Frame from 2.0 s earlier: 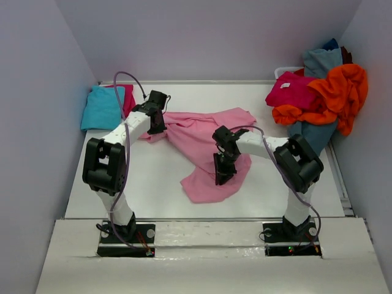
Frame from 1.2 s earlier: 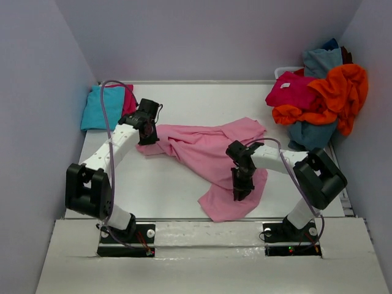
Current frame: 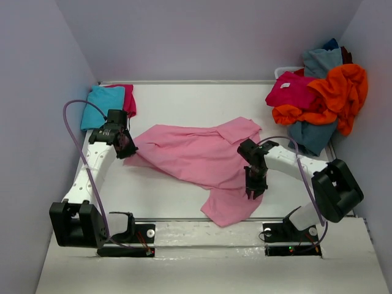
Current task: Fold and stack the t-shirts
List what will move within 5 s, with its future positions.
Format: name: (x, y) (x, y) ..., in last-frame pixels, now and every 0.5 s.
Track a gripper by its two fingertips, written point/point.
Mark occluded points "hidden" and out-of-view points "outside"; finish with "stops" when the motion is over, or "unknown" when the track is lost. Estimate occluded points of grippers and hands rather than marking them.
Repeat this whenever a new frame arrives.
robot's left gripper: (129, 155)/(131, 154) (121, 150)/(135, 144) (136, 138)/(149, 132) (141, 129)/(153, 124) (141, 128)/(153, 123) (141, 128)/(153, 123) (142, 129)/(153, 123) (142, 129)/(153, 123) (142, 129)/(152, 125) (140, 133)/(149, 128) (140, 122)/(147, 119)
robot's right gripper: (249, 198)/(253, 198) (235, 172)/(239, 173) (232, 138)/(237, 139) (232, 128)/(244, 132) (248, 129)/(259, 135) (252, 127)/(263, 133) (253, 130)/(262, 135) (256, 133)/(258, 134) (257, 123)/(257, 123) (261, 103)/(261, 103) (261, 107)/(261, 107)

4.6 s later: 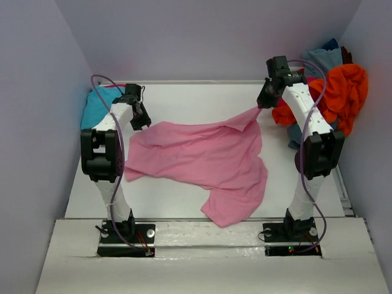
robot's left gripper: (142, 128)/(147, 126) (139, 126)/(147, 122) (143, 135)/(149, 132) (149, 135)/(149, 135) (156, 130)/(156, 130) (170, 154)/(170, 154) (160, 160)/(174, 157) (158, 148)/(172, 145) (151, 146)/(164, 143) (157, 148)/(169, 144) (158, 148)/(169, 144)
robot's right gripper: (261, 106)/(261, 106) (260, 108)/(260, 108) (259, 108)/(259, 108) (258, 111)/(258, 111) (252, 114)/(257, 116) (250, 116)/(255, 118) (250, 117)/(254, 119) (249, 119)/(254, 121) stops

